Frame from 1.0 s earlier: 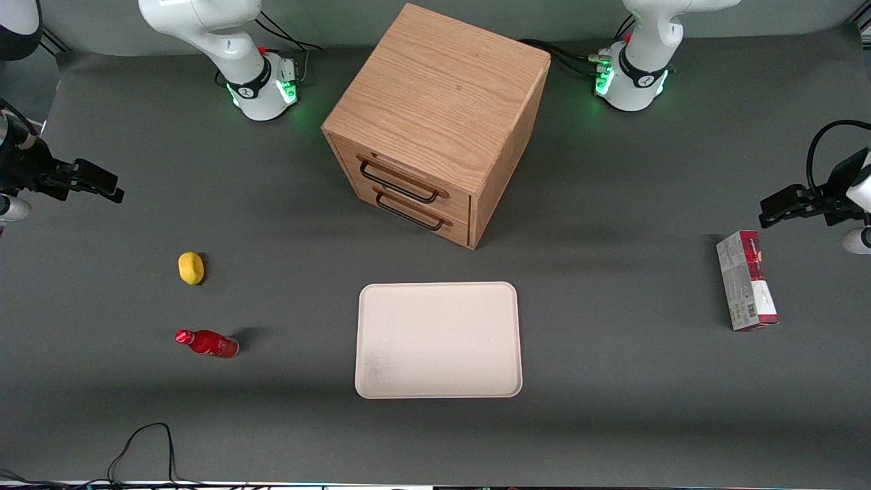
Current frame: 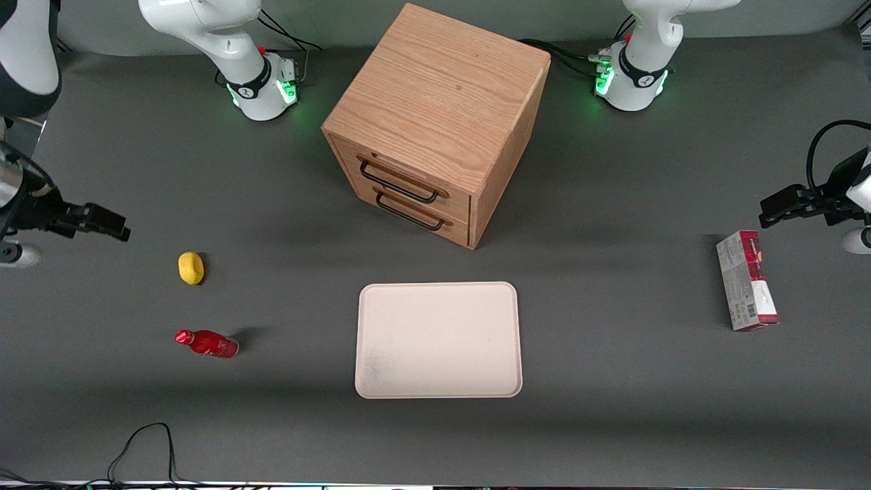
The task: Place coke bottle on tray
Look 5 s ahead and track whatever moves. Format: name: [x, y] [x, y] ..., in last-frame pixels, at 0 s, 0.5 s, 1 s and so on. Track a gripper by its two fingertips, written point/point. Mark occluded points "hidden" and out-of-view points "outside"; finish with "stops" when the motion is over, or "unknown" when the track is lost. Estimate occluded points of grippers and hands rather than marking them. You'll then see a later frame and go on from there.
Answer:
red coke bottle: [210, 343] [210, 343] [210, 343] [210, 343] [208, 344] [207, 342] [211, 328] [307, 330] [354, 358] [365, 362] [372, 363]
gripper: [77, 236]/[126, 239] [104, 327]/[151, 331] [155, 346]/[194, 349] [171, 340]/[207, 343] [185, 341]/[199, 342] [173, 347]/[186, 347] [168, 319]/[185, 320] [288, 318]/[304, 319] [337, 350]/[351, 352] [348, 355]/[362, 357] [349, 356]/[370, 358]

